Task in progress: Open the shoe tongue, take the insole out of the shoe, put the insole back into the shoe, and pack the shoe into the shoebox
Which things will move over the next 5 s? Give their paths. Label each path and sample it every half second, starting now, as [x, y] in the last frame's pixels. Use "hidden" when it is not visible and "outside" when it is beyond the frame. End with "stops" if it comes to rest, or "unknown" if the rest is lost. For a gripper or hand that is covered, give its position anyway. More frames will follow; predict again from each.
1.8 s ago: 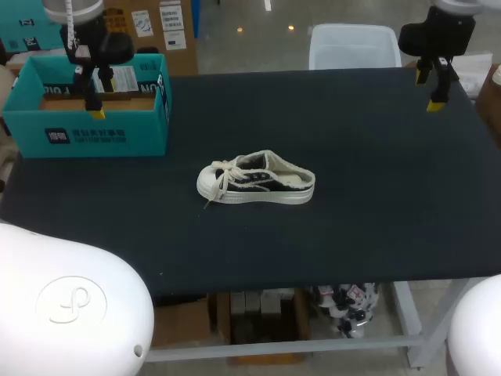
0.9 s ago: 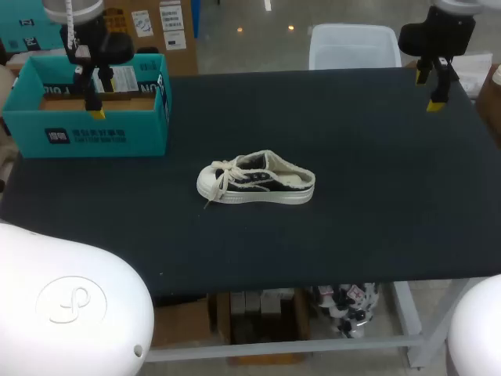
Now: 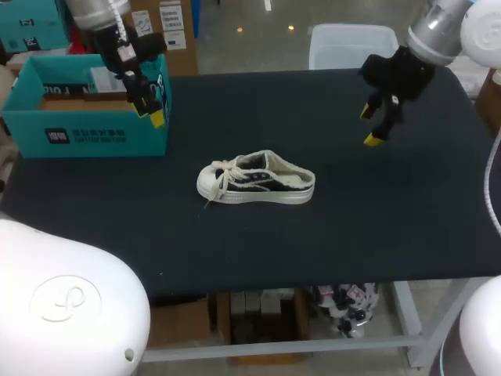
robot's left gripper: [150, 113] [166, 119] [179, 119] [196, 124] [205, 130] [210, 136] [217, 139] [225, 141] [245, 144] [256, 150] [255, 156]
robot's right gripper: [370, 126] [351, 145] [344, 150] [322, 164] [317, 179] [306, 184] [303, 190] stops

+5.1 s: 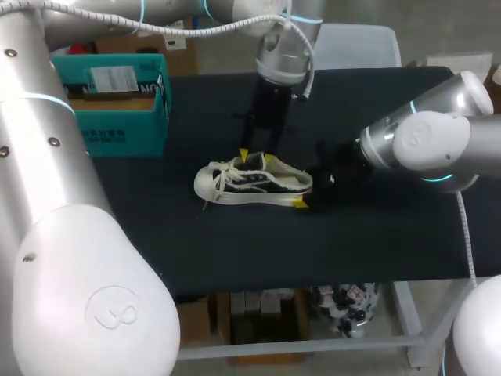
robot's left gripper: [254, 155] [252, 149] [220, 154] [206, 153] [212, 139] [244, 127] [254, 125] [260, 141] [261, 160] [257, 173] [256, 181]

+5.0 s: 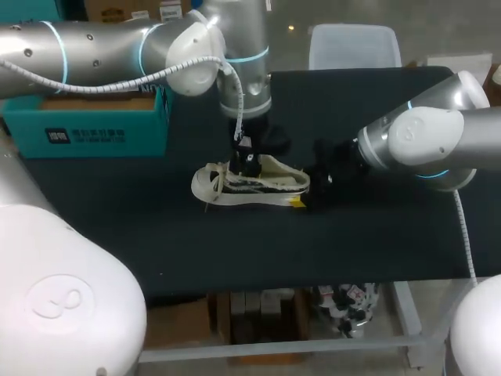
white and blue insole: [254, 185] [254, 185] [254, 186] [254, 186] [254, 186] [254, 185] [254, 183] [254, 181] [256, 179] [260, 175] [265, 169]
robot's left gripper: [256, 181] [261, 188] [261, 193] [259, 193] [259, 191] [260, 187] [260, 180] [260, 177] [262, 177] [270, 168] [271, 159]

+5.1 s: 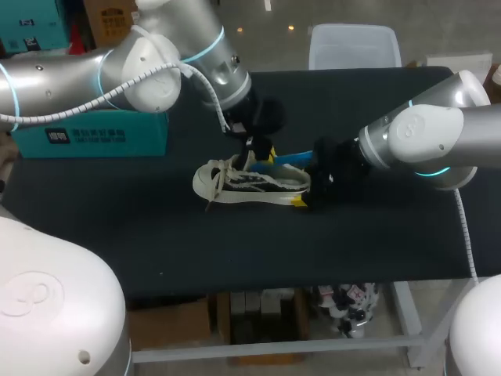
white and blue insole: [266, 168] [272, 149] [276, 127] [257, 115] [216, 120] [177, 132] [159, 141] [157, 144] [165, 141] [179, 132] [197, 128]
robot's left gripper: [271, 157] [273, 135] [274, 116] [252, 103] [206, 113] [163, 126] [147, 136] [148, 140] [154, 140] [169, 129] [191, 121]
robot's right gripper: [299, 189] [299, 190] [317, 179] [317, 144] [289, 136] [273, 142] [264, 150] [263, 154] [262, 155] [265, 150] [272, 165]

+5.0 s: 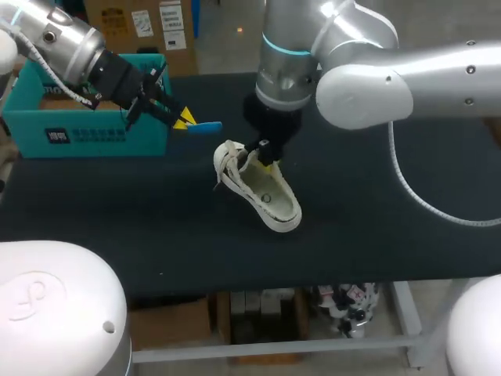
black and white canvas shoe: [258, 185] [262, 190] [267, 190] stops
white and blue insole: [197, 128] [206, 127] [202, 131] [199, 138] [201, 157] [203, 176] [212, 181] [223, 182] [234, 184] [244, 187] [254, 189]
robot's left gripper: [191, 121] [195, 118] [190, 123] [187, 128] [181, 150] [188, 172] [203, 178] [204, 177] [221, 190] [229, 193] [241, 189]
robot's right gripper: [272, 165] [278, 173] [286, 174] [288, 171] [292, 160] [295, 150] [296, 141] [300, 142] [301, 162] [287, 178] [276, 186]

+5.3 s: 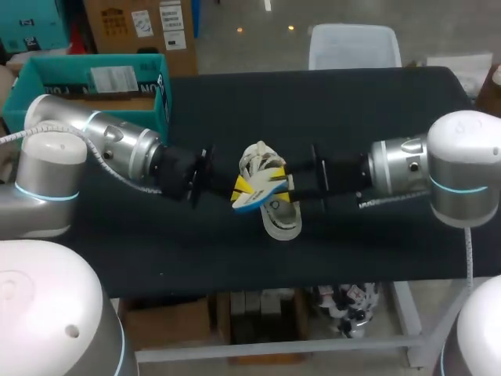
white and blue insole: [261, 190] [262, 194] [263, 197] [264, 201] [264, 206] [264, 212] [266, 214] stops
robot's left gripper: [246, 190] [249, 190] [247, 194] [249, 198] [245, 193] [252, 198] [255, 198] [259, 201] [262, 201] stops
robot's right gripper: [278, 187] [282, 187] [290, 190] [289, 193] [286, 194] [287, 199] [288, 203] stops

